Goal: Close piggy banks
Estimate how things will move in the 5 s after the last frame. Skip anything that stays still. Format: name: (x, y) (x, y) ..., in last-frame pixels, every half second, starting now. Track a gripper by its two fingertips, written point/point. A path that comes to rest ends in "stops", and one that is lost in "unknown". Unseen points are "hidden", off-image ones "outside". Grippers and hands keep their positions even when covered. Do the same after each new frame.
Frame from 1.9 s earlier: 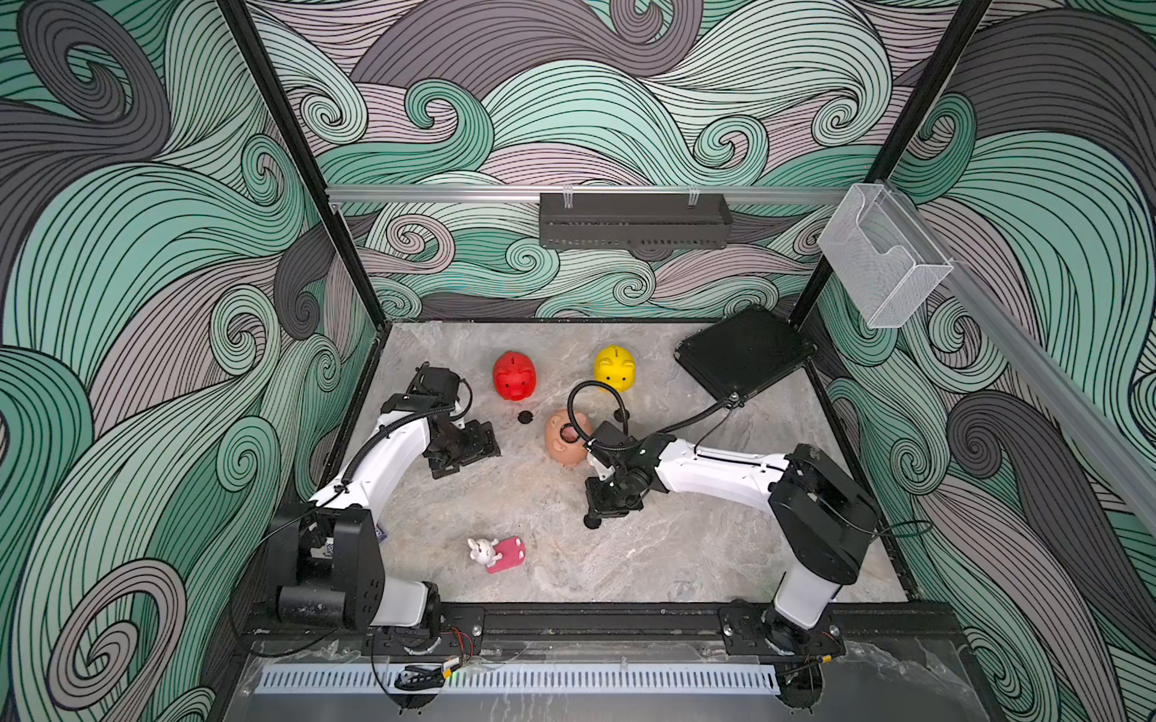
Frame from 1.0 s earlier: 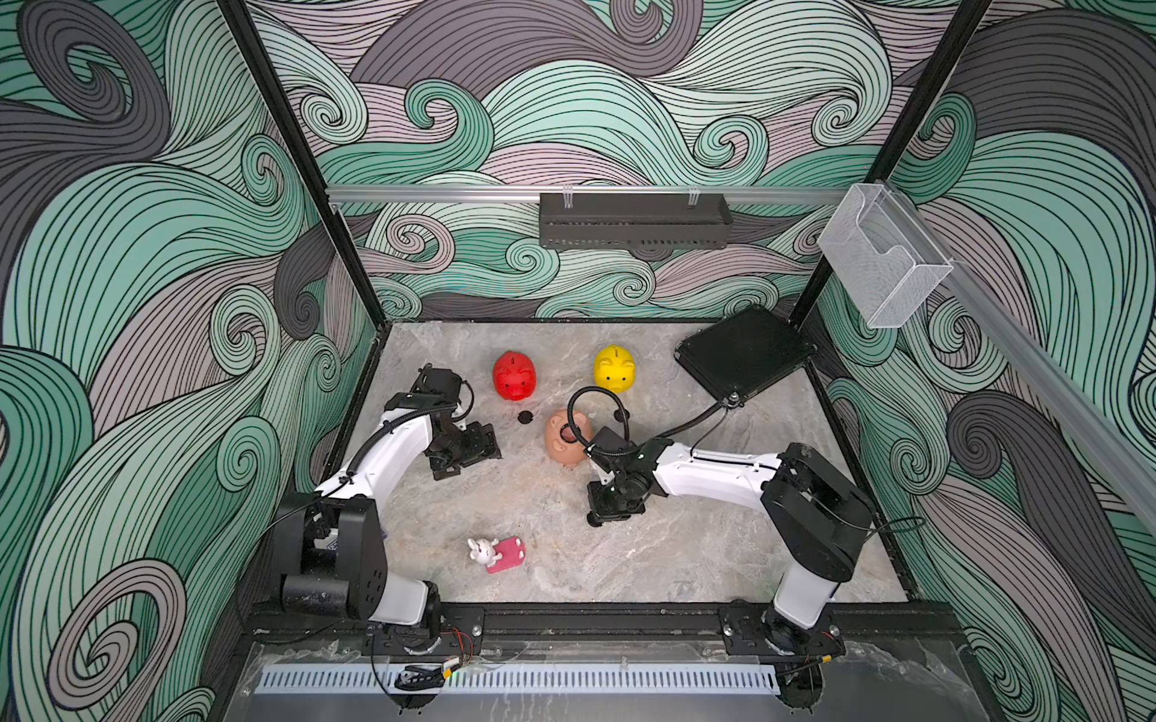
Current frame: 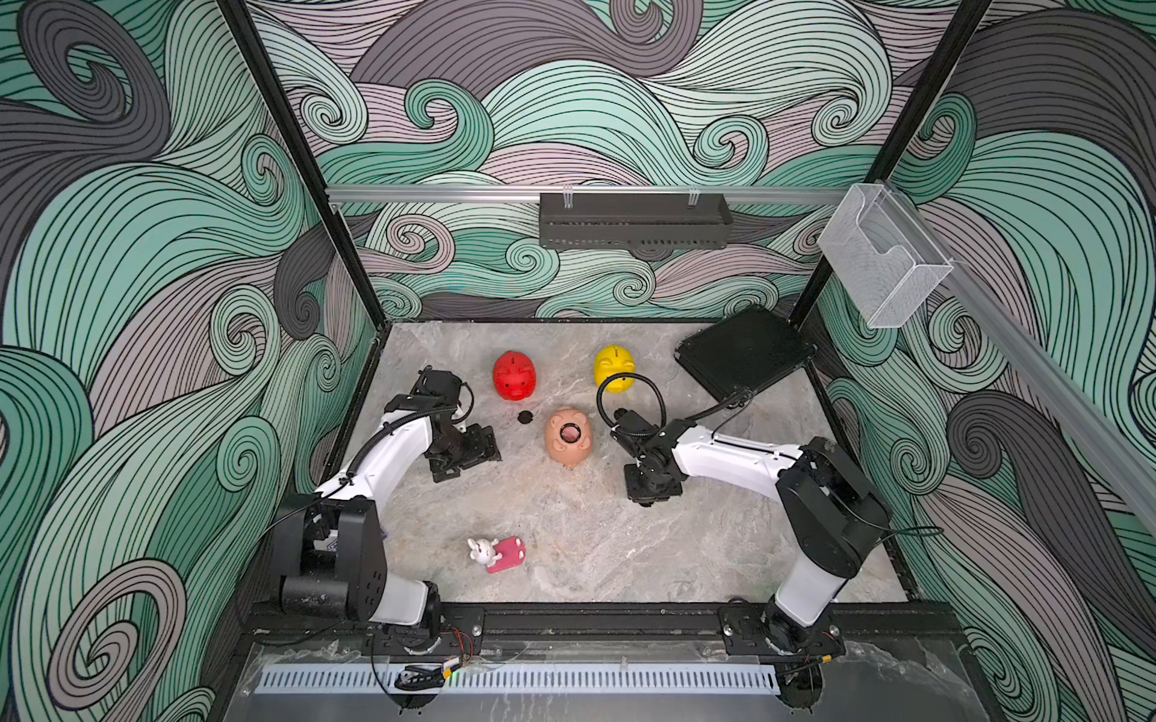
black round plug: (643, 498) (641, 498) (639, 498) (637, 492) (626, 470) (607, 440) (583, 427) stops
robot's left gripper: (461, 473)/(498, 457) (461, 474)/(498, 458) (461, 474)/(498, 458) (465, 474)/(502, 457) (474, 470)/(508, 452) (489, 465)/(519, 445) (501, 459)/(527, 437) (505, 459)/(531, 436) (510, 452)/(534, 429) stops
robot's right gripper: (641, 496)/(648, 495) (642, 498)/(648, 497) (643, 497)/(644, 496) (642, 495)/(643, 495) (631, 467)/(631, 466) (605, 421)/(605, 421) (580, 419)/(581, 419) (578, 424)/(578, 424) (573, 417)/(573, 417) (573, 412)/(573, 412) (575, 423)/(575, 422)

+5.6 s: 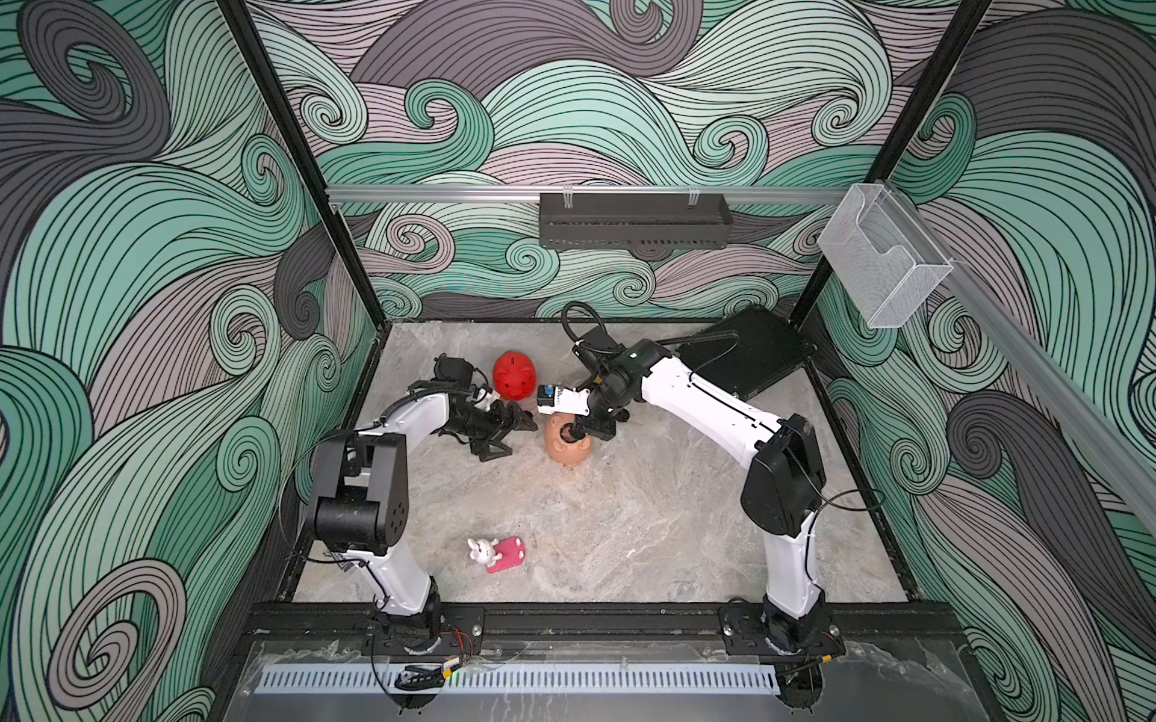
robot's left gripper: (512, 451)/(535, 428) (512, 452)/(535, 429) (513, 453)/(535, 430) (513, 453)/(536, 430) (513, 453)/(536, 430) (513, 454)/(536, 431) (514, 453)/(536, 430) (519, 450)/(540, 427) (532, 433)/(551, 410) (541, 426)/(559, 405) (545, 428)/(562, 407)

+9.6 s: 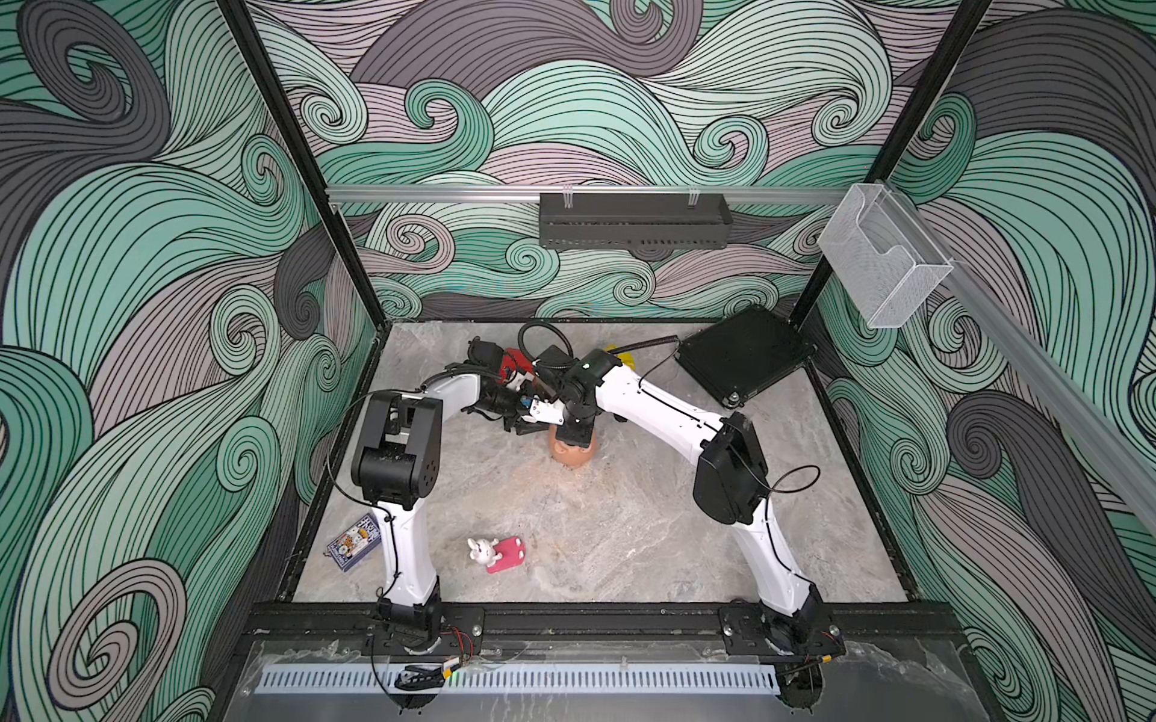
pink piggy bank: (574, 440) (574, 441) (574, 442) (574, 442) (574, 442) (601, 404) (600, 403) (595, 416) (592, 425) stops
black round plug: (573, 437) (572, 439) (571, 441) (571, 442) (573, 440) hidden hidden hidden (594, 422) stops
robot's left gripper: (551, 427)/(564, 411) (551, 425)/(564, 409) (550, 423)/(563, 407) (550, 422)/(563, 407) (549, 422)/(563, 407) (556, 440)/(570, 424) (556, 441)/(570, 425) (556, 437)/(570, 421) (558, 417)/(573, 400) stops
robot's right gripper: (573, 435)/(573, 434) (574, 437)/(574, 436) (573, 438)/(574, 437) (574, 439)/(574, 439) (576, 437)/(577, 436) (607, 399)/(608, 398) (598, 403)/(598, 402) (596, 414)/(597, 413) stops

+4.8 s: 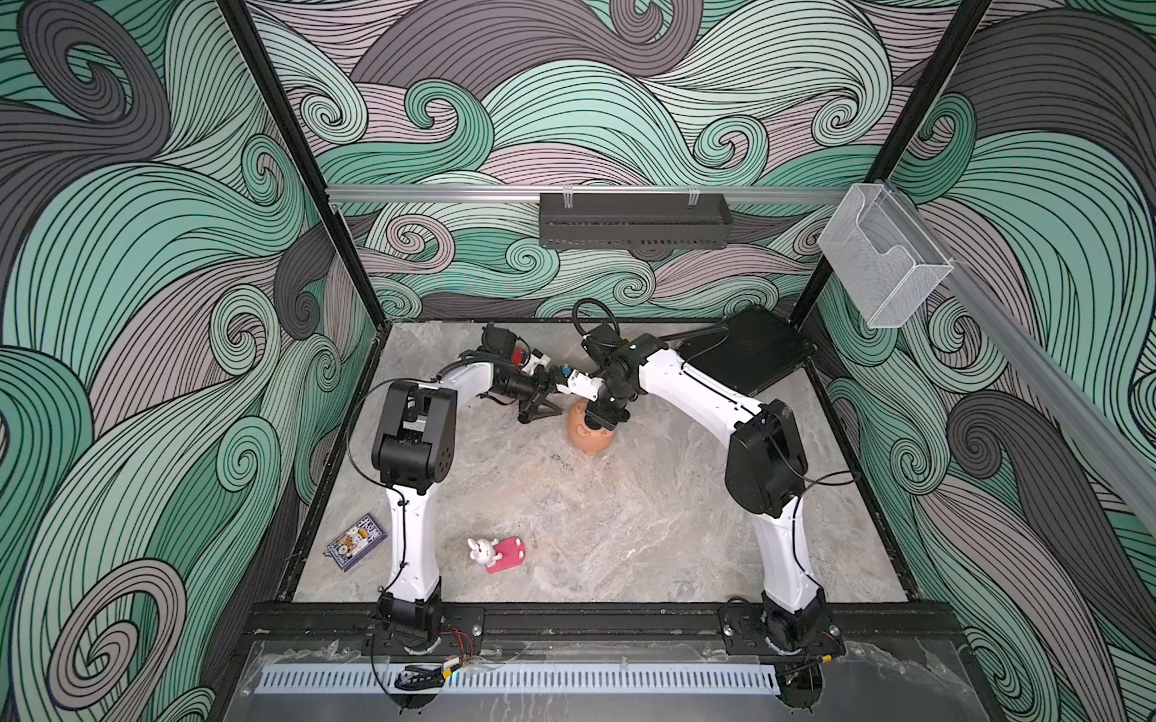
robot's left gripper: (564, 412)/(580, 392) (568, 419)/(583, 398) (571, 424)/(586, 404) (572, 423)/(586, 404) (572, 423)/(586, 404) (572, 423)/(586, 404) (570, 417)/(587, 398) (570, 410)/(587, 391) (564, 403)/(583, 384) (521, 380)/(549, 362) (477, 344)/(517, 329)
robot's right gripper: (594, 421)/(594, 420) (595, 418)/(595, 417) (595, 418)/(596, 417) (599, 416)/(599, 415) (599, 416)/(599, 415) (600, 414)/(600, 414) (599, 414)/(600, 414) (597, 415)/(600, 413) (595, 404)/(602, 401) (599, 397)/(613, 392) (599, 437)/(624, 425)

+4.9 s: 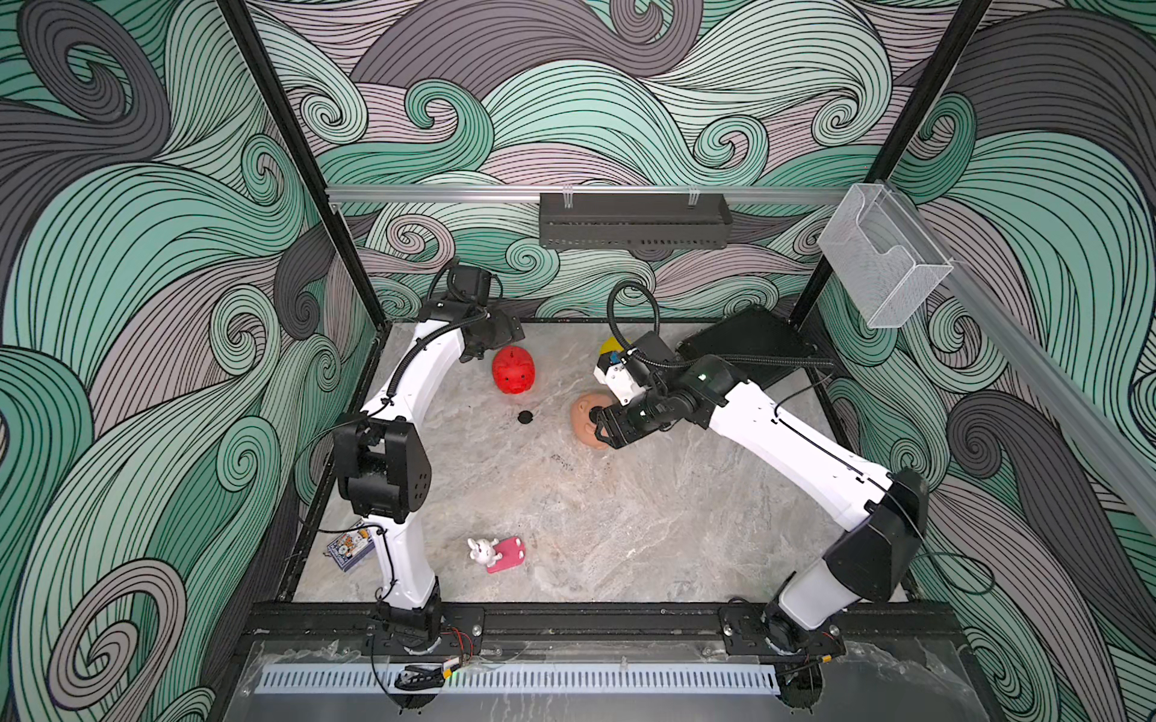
red piggy bank: (513, 370) (513, 370) (513, 370) (516, 372) (521, 378) (531, 402) (528, 429) (525, 440) stops
black round plug: (526, 417) (526, 417) (526, 417) (526, 417) (526, 417) (530, 436) (535, 457) (536, 466) stops
robot's left gripper: (479, 348)/(518, 332) (487, 343)/(525, 334) (492, 355)/(526, 347) (497, 358)/(528, 350) (503, 365)/(533, 356) (511, 391)/(540, 380) (504, 428)/(534, 421) (504, 426)/(537, 418) (486, 408)/(523, 393) (496, 464)/(525, 441) (502, 458)/(526, 439)
robot's right gripper: (598, 434)/(621, 423) (599, 439)/(627, 425) (601, 444)/(629, 431) (601, 444)/(629, 431) (601, 444)/(629, 431) (601, 444)/(628, 431) (599, 443)/(627, 430) (597, 444)/(624, 431) (578, 440)/(605, 431) (544, 424)/(568, 422) (534, 427)/(556, 427)

